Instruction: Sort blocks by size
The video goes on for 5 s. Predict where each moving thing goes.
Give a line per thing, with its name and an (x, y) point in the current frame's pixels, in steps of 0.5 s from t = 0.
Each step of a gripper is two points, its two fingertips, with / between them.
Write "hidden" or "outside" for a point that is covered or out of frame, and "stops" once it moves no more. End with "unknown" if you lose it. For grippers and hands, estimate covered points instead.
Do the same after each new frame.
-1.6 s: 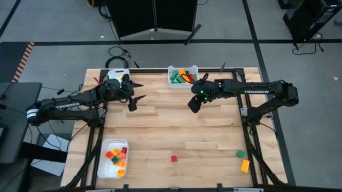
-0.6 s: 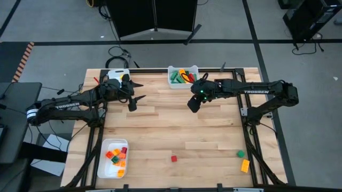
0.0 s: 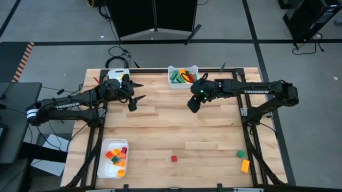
robot's left gripper: (144, 86)/(146, 95) (144, 86)/(146, 95) (144, 86)/(146, 95) (144, 86)/(146, 95) (144, 86)/(146, 95) (144, 84)/(147, 93) (144, 85)/(147, 93) (148, 94)/(150, 103) (165, 125)/(165, 135) (175, 147)/(175, 157) (174, 152)/(175, 162)
robot's right gripper: (188, 102)/(192, 97) (188, 103)/(192, 98) (188, 103)/(193, 99) (188, 109)/(193, 105) (186, 125)/(192, 124) (200, 139)/(207, 138) (214, 148)/(221, 148) (217, 148)/(224, 146) (217, 148)/(223, 145) (216, 150)/(222, 146) (214, 150)/(220, 146)

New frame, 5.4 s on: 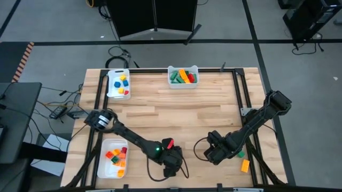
robot's left gripper: (175, 152)/(175, 162) (174, 152)/(175, 160) (171, 148)/(171, 153) (150, 112)/(151, 116) (123, 79)/(126, 81) (119, 83)/(123, 84) (120, 83)/(124, 85) (118, 82)/(125, 84) (117, 78)/(123, 81) (122, 74)/(129, 78) (143, 93)/(148, 99)
robot's right gripper: (214, 150)/(219, 146) (214, 150)/(219, 146) (212, 149)/(217, 145) (207, 145)/(212, 142) (201, 135)/(207, 133) (196, 131)/(202, 130) (195, 130)/(201, 129) (195, 129)/(201, 128) (195, 128)/(201, 127) (201, 136)/(207, 133) (214, 143)/(219, 139)

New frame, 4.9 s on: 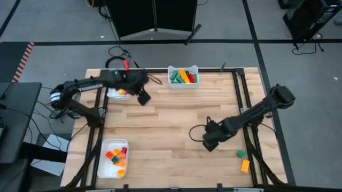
small green block: (240, 154) (240, 154) (240, 154) (240, 154) hidden hidden hidden hidden hidden hidden (186, 122)
robot's left gripper: (138, 89)/(144, 94) (153, 107)/(158, 114) (163, 122)/(166, 130) (166, 135)/(168, 143) (167, 134)/(169, 143) (169, 135)/(171, 143) (170, 135)/(172, 143) (179, 135)/(181, 143) (185, 135)/(186, 142) (181, 129)/(181, 139) (170, 116)/(172, 124)
robot's right gripper: (213, 142)/(218, 138) (223, 144)/(227, 140) (229, 141)/(235, 134) (236, 147)/(242, 138) (239, 156)/(243, 147) (244, 159)/(246, 151) (245, 161)/(247, 152) (247, 158)/(248, 153) (247, 159)/(248, 154) (225, 154)/(227, 149) (193, 134)/(195, 131)

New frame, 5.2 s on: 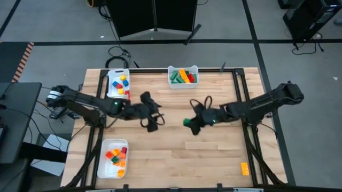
small green block: (186, 122) (162, 92) (159, 94) (159, 94) (159, 94) (157, 93) (153, 92) hidden hidden hidden hidden
robot's left gripper: (163, 107)/(164, 114) (157, 92)/(159, 99) (158, 88)/(160, 96) (161, 91)/(161, 97) (161, 91)/(162, 97) (159, 91)/(160, 97) (143, 84)/(146, 88) (125, 77)/(128, 79) (124, 86)/(128, 88) (123, 86)/(127, 88) (120, 82)/(126, 86)
robot's right gripper: (185, 126)/(188, 123) (161, 96)/(163, 94) (157, 98)/(158, 95) (157, 100)/(159, 97) (157, 99)/(158, 96) (158, 98)/(161, 94) (162, 100)/(166, 95) (161, 109)/(165, 103) (161, 117)/(165, 109) stops

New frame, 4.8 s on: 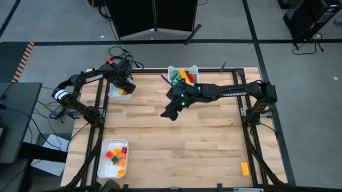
robot's left gripper: (122, 85)/(127, 88) (121, 75)/(127, 79) (132, 83)/(137, 89) (136, 91)/(140, 97) (143, 99)/(148, 105) (154, 111)/(158, 117) (157, 116)/(162, 122) (158, 116)/(162, 122) (160, 116)/(165, 121) stops
robot's right gripper: (161, 117)/(166, 109) (169, 112)/(177, 105) (189, 122)/(197, 112) (215, 147)/(223, 136) (233, 168)/(243, 160) (244, 174)/(250, 164) (248, 178)/(249, 166) (247, 178)/(246, 163) (249, 178)/(247, 163) (248, 175)/(245, 161) (246, 173)/(244, 161)

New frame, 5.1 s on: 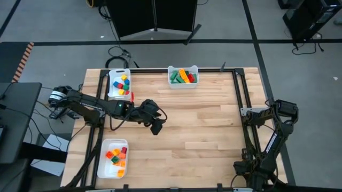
long yellow brick: hidden hidden hidden hidden (182, 74) (181, 78) (179, 80) (177, 79) hidden hidden (177, 79)
robot's left gripper: (161, 115)/(165, 121) (161, 112)/(164, 119) (160, 103)/(163, 111) (148, 97)/(150, 104) (142, 97)/(145, 104) (141, 98)/(144, 106) (141, 98)/(143, 106) (143, 96)/(145, 104) (143, 96)/(145, 104) (143, 96)/(146, 104) (145, 103)/(145, 104)
robot's right gripper: (245, 173)/(243, 161) (233, 161)/(235, 150) (208, 136)/(216, 128) (185, 94)/(194, 89) (175, 70)/(185, 67) (176, 77)/(186, 75) (176, 76)/(186, 74) (181, 75)/(191, 70) (183, 82)/(191, 72) (184, 95)/(190, 86) (180, 105)/(180, 103)

